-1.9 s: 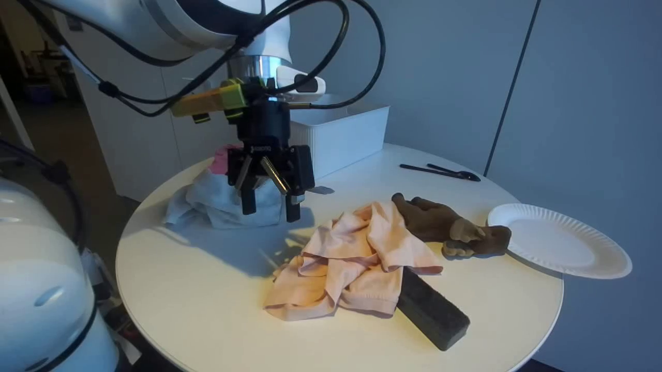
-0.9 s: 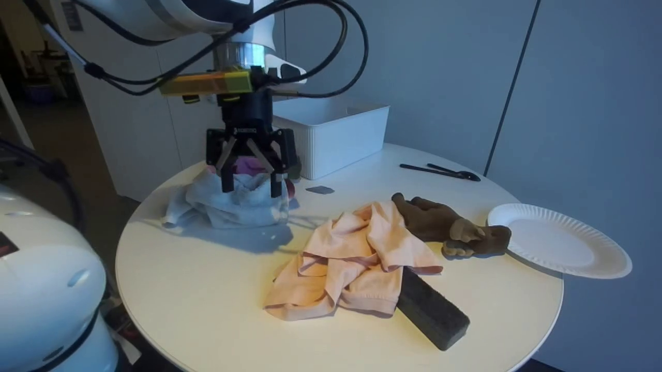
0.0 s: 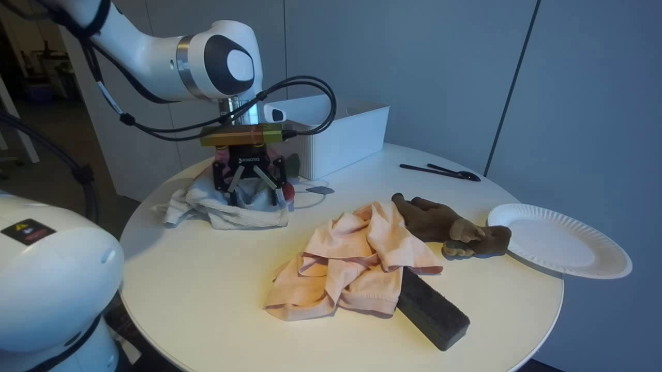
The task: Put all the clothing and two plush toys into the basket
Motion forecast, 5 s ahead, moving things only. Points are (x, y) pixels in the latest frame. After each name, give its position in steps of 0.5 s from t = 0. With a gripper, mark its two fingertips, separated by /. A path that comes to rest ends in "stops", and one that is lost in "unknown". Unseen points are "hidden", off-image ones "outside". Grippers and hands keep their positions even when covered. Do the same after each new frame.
light grey cloth: (227, 203) (225, 203) (231, 196) (235, 162) (234, 121) (262, 99) (286, 56) (327, 72) (346, 105) (350, 120) hidden
gripper: (274, 203)/(237, 207) (268, 205)/(253, 206) (263, 189)/(260, 189) (252, 109)/(248, 110) (223, 30)/(220, 32) (277, 19)/(275, 21) outside outside/(334, 3) (344, 67)/(336, 75) (317, 37)/(289, 56) (319, 86)/(274, 99)

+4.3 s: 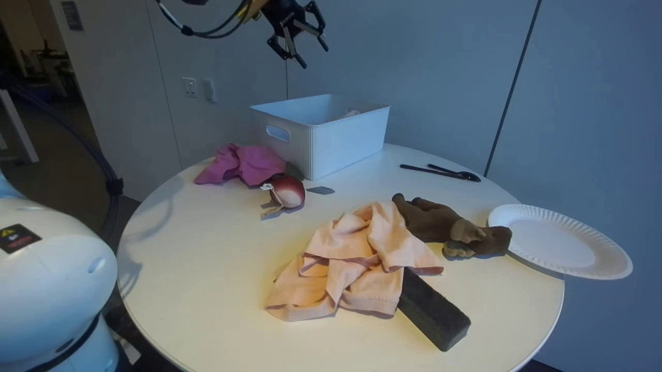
gripper: (327, 50)/(307, 66) (317, 51)/(275, 68) (301, 147)/(253, 153) (292, 159)/(244, 165) (258, 184)/(219, 188) (219, 184)/(185, 192) (215, 172)/(193, 180) (219, 149)/(207, 155) (214, 155)/(203, 160) (226, 168)/(228, 170) (217, 176)/(223, 178)

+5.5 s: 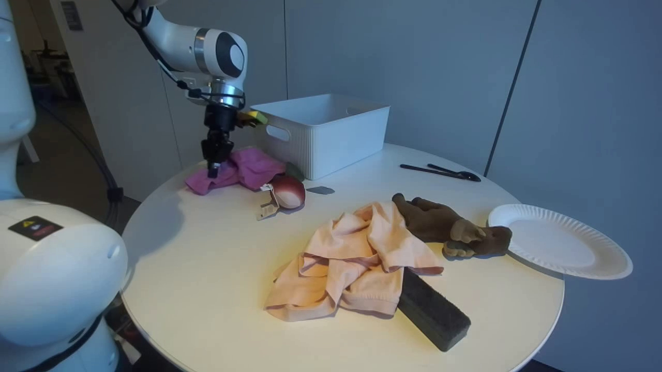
magenta cloth: (238, 169) (234, 168) (198, 141) (148, 94) (158, 105) (171, 121) (190, 125) (226, 92) (284, 65) (322, 62) hidden
gripper: (212, 177)/(213, 178) (207, 167)/(208, 167) (170, 100)/(170, 100) (138, 24)/(137, 25) outside (156, 32)/(155, 33) (188, 89)/(187, 90) (227, 37)/(226, 38) outside (333, 16)/(326, 23) (304, 35)/(279, 50)

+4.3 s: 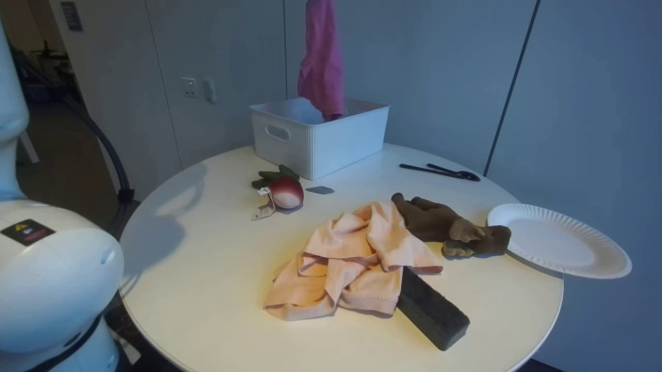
red radish plush toy: (283, 188) (283, 188) (283, 188) (283, 188) (283, 188) (283, 188) (281, 190) (276, 193) (271, 197) stops
gripper: outside (307, 40)/(291, 51) (309, 31)/(281, 50) (308, 33)/(281, 52) (323, 70)/(296, 87) (351, 166)/(320, 174) (344, 207)/(311, 210) (344, 202)/(310, 205) (332, 204)/(292, 210) (309, 214)/(268, 226) (282, 193)/(246, 208)

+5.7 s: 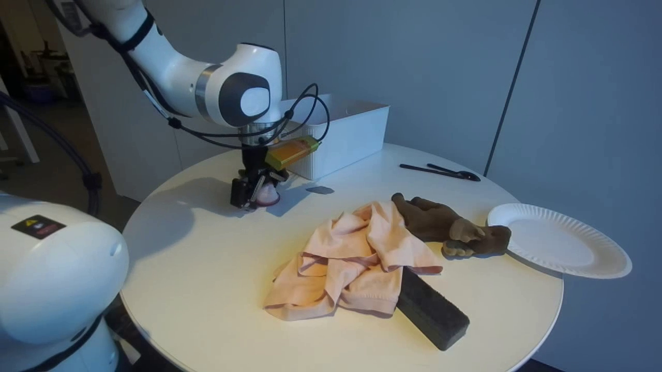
red radish plush toy: (264, 189) (267, 182) (266, 156) (265, 126) (265, 96) (268, 68) (310, 81) (332, 108) (335, 120) stops
gripper: (270, 203)/(252, 215) (272, 200)/(269, 204) (275, 167)/(273, 170) (275, 129)/(273, 131) (277, 100)/(275, 103) (275, 64)/(274, 67) (325, 76)/(322, 80) (336, 84)/(324, 100) (333, 40)/(316, 67) (344, 77)/(321, 103) (345, 162)/(310, 175)

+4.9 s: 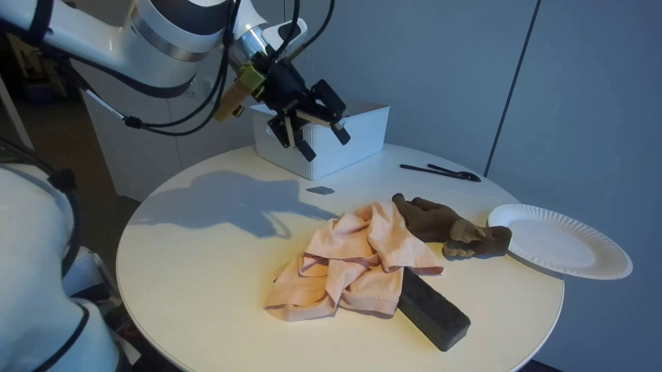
peach cloth: (352, 262) (352, 262) (353, 261) (356, 253) (349, 230) (342, 207) (322, 164) (291, 104) (272, 56) (316, 87) (332, 114)
black rectangular block: (426, 305) (426, 305) (426, 304) (424, 301) (420, 298) (416, 295) stops
gripper: (346, 141)/(314, 158) (332, 213)/(292, 215) (346, 249)/(311, 248) (358, 249)/(336, 247) (352, 236)/(347, 236) (356, 197)/(354, 197) (356, 127)/(353, 129) (304, 65)/(303, 67) (275, 13)/(275, 15) (325, 62)/(324, 64) (330, 101)/(323, 112)

